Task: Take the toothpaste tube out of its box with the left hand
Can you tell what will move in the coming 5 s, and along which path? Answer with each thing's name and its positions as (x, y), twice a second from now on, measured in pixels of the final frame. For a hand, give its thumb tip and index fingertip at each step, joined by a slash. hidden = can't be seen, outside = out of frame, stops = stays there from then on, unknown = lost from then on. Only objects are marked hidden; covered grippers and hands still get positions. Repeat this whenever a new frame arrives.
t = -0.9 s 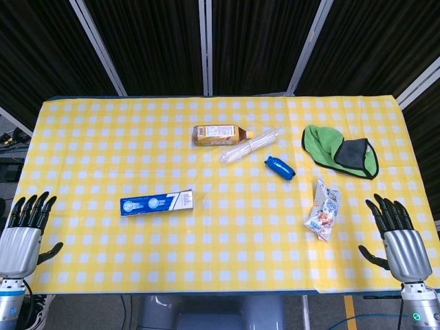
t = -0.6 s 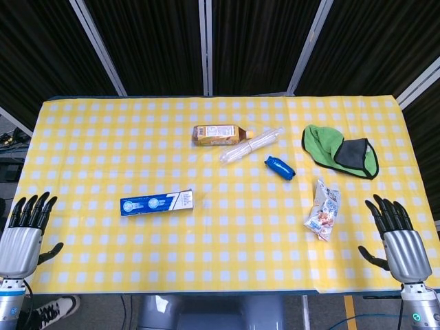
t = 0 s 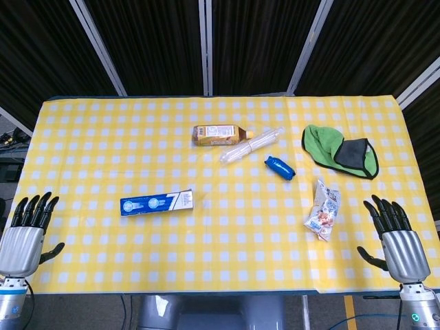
blue and white toothpaste box: (157, 203) (157, 203) (157, 203) (157, 203) (157, 202) (155, 195) (148, 182) (137, 163) (143, 155) (144, 172) (161, 189)
left hand: (64, 244)/(58, 197) (84, 232)/(84, 186) (109, 221)/(115, 181) (131, 221)/(139, 186) (140, 218)/(147, 190) (139, 209)/(145, 184) (131, 193)/(140, 170) (125, 170)/(135, 151) (127, 164)/(144, 145) (125, 180)/(136, 157) (130, 204)/(140, 168)
right hand: (358, 247)/(364, 201) (357, 248)/(364, 202) (359, 247)/(367, 200) (361, 246)/(371, 199) (363, 245)/(374, 198) (363, 245)/(374, 198) (363, 245)/(375, 198) (365, 245)/(377, 197) (365, 245)/(377, 197) (364, 245)/(376, 198) (362, 246)/(373, 198)

